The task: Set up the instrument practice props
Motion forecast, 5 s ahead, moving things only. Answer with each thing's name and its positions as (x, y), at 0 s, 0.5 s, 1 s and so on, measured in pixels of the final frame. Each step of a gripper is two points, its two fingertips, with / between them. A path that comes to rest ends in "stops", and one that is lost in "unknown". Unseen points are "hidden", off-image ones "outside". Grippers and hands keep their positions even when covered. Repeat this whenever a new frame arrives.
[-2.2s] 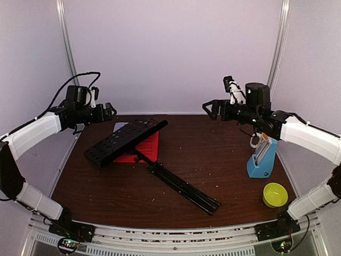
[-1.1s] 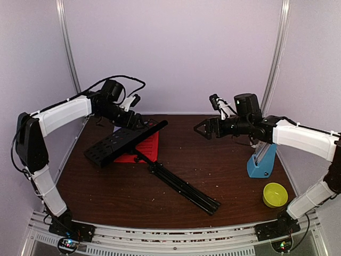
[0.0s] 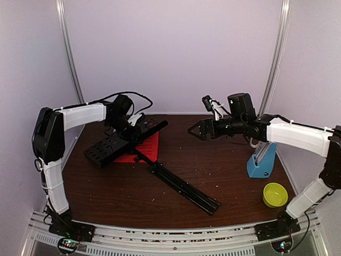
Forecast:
black music stand: (149, 162) (149, 161) (147, 144) (151, 125) (163, 112) (175, 109) (181, 107) (182, 107) (181, 109) (189, 100) (200, 78)
robot's left gripper: (140, 143)/(143, 143) (140, 143)/(140, 143) (143, 129)/(143, 129) (145, 105)/(145, 105) (156, 104)/(156, 104) (169, 103)/(169, 103) (172, 104)/(172, 104) (172, 103)/(172, 103) (172, 84)/(173, 99) (146, 57)/(157, 78) (150, 102)/(160, 118)
robot's right gripper: (188, 131)/(201, 127) (187, 131)/(200, 127) (193, 133)/(204, 131) (205, 117)/(211, 121) (199, 112)/(201, 115) (184, 112)/(183, 113) (177, 115)/(176, 116) (174, 115)/(174, 115) (174, 112)/(174, 113) (184, 98)/(185, 100) (194, 72)/(195, 73)

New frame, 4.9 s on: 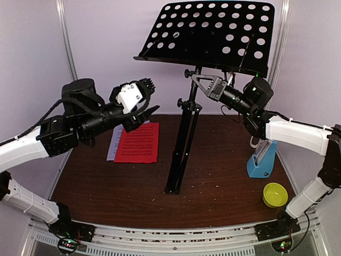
black music stand: (199, 80) (202, 71) (201, 79) (207, 79) (208, 78) (209, 77) (205, 75) (200, 73) (196, 72) stops
robot's left gripper: (147, 89)/(158, 107) (160, 126)/(171, 139) (166, 130)/(178, 139) (167, 132)/(178, 141) (167, 131)/(178, 137) (176, 133)/(179, 135) (174, 129)/(176, 131) (174, 130)/(176, 132) stops
robot's right gripper: (194, 75)/(194, 76) (190, 75)/(193, 75) (190, 85)/(194, 84) (192, 85)/(197, 85) (191, 87)/(196, 87) (191, 87)/(197, 86) (188, 84)/(193, 83) (187, 80)/(192, 79) (184, 81)/(188, 80) (185, 78)/(194, 76) (196, 106)/(209, 104)

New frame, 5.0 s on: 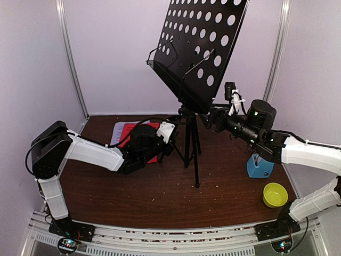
black music stand: (196, 73) (197, 73) (198, 73) (202, 75) (200, 72) (191, 68) (192, 69) stops
robot's left gripper: (176, 132)/(178, 134) (176, 132)/(178, 134) (176, 132)/(179, 134) (175, 137)/(177, 139) (175, 140)/(177, 142) (169, 135)/(173, 138) (171, 133)/(172, 134) (171, 137)/(174, 140) (162, 143)/(170, 155) (161, 155)/(167, 162) (164, 157)/(165, 159)
robot's right gripper: (196, 109)/(210, 106) (192, 140)/(202, 135) (192, 142)/(194, 141) (196, 148)/(198, 147) (199, 148)/(201, 147) (192, 139)/(194, 137) (193, 139)/(195, 138) (195, 144)/(198, 141) (202, 161)/(211, 152) (199, 167)/(207, 161) (200, 165)/(203, 163)

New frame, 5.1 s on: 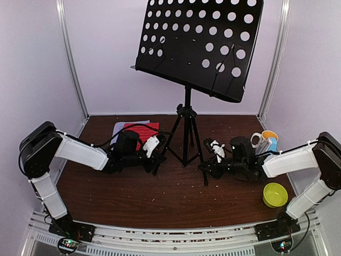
black music stand: (194, 68) (192, 70) (189, 64) (186, 62) (183, 60) (180, 59) (181, 59) (181, 60) (179, 58) (174, 58) (170, 58)
lavender music sheet: (129, 141) (129, 141) (129, 141) (129, 141) (129, 141) (129, 141) (129, 141) (129, 141) (129, 141) (127, 144) (124, 148)
robot's left gripper: (164, 156)/(165, 158) (159, 162)/(161, 164) (159, 157)/(160, 158) (158, 153)/(159, 154) (149, 162)/(151, 163) (149, 153)/(150, 155) (143, 162)/(145, 164) (144, 155)/(145, 156) (143, 160)/(145, 161) (145, 156)/(146, 157) (148, 157)/(151, 158)
robot's right gripper: (200, 165)/(201, 164) (205, 171)/(206, 170) (201, 164)/(203, 163) (202, 159)/(204, 158) (207, 167)/(209, 166) (201, 157)/(203, 156) (210, 166)/(212, 165) (205, 156)/(207, 156) (209, 160)/(212, 160) (204, 148)/(207, 148) (202, 139)/(205, 138)

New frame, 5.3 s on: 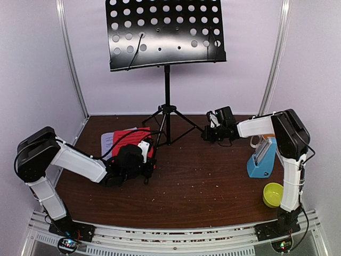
black music stand: (167, 58) (173, 60) (175, 62) stops
red music sheet: (133, 150) (131, 152) (131, 152) (131, 153) (131, 153) (131, 153) (131, 153) (131, 153) (131, 153) (131, 153) (140, 159)
lavender music sheet: (121, 151) (119, 154) (119, 154) (119, 154) (119, 154) (119, 154) (119, 154) (119, 154) (119, 154) (119, 154) (128, 157)
robot's left gripper: (154, 161)/(156, 162) (157, 165)/(159, 166) (154, 171)/(156, 172) (144, 171)/(153, 179) (121, 163)/(133, 173) (102, 158)/(114, 156) (95, 164)/(103, 156) (93, 147)/(101, 139) (94, 136)/(103, 129) (99, 139)/(109, 130) (115, 137)/(123, 132)
robot's right gripper: (202, 136)/(202, 136) (201, 137)/(208, 138) (201, 131)/(211, 132) (202, 126)/(212, 126) (203, 130)/(212, 131) (198, 133)/(207, 133) (185, 156)/(191, 155) (182, 162)/(185, 162) (182, 160)/(185, 160) (182, 157)/(185, 157) (184, 155)/(187, 155)

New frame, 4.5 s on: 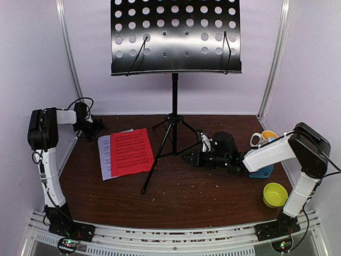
red music sheet: (131, 153) (140, 159) (150, 165) (149, 166) (142, 164) stops
lavender music sheet: (119, 154) (128, 157) (137, 164) (134, 162) (126, 158) (113, 147) (103, 137) (119, 146) (137, 159) (146, 159) (159, 151)
robot's left gripper: (99, 139)/(109, 130) (115, 137)/(123, 132) (131, 147)/(136, 144) (128, 157)/(131, 154) (115, 146)/(115, 146) (98, 131)/(98, 131) (96, 127)/(96, 127) (103, 136)/(103, 136) (124, 148)/(124, 148) (137, 149)/(137, 149) (137, 140)/(137, 147)
robot's right gripper: (182, 157)/(185, 157) (184, 155)/(187, 155) (186, 160)/(189, 160) (185, 168)/(189, 168) (185, 158)/(193, 158) (191, 143)/(204, 139) (200, 136)/(215, 129) (192, 148)/(201, 132) (180, 145)/(186, 123) (170, 152)/(175, 134) (171, 143)/(171, 143)

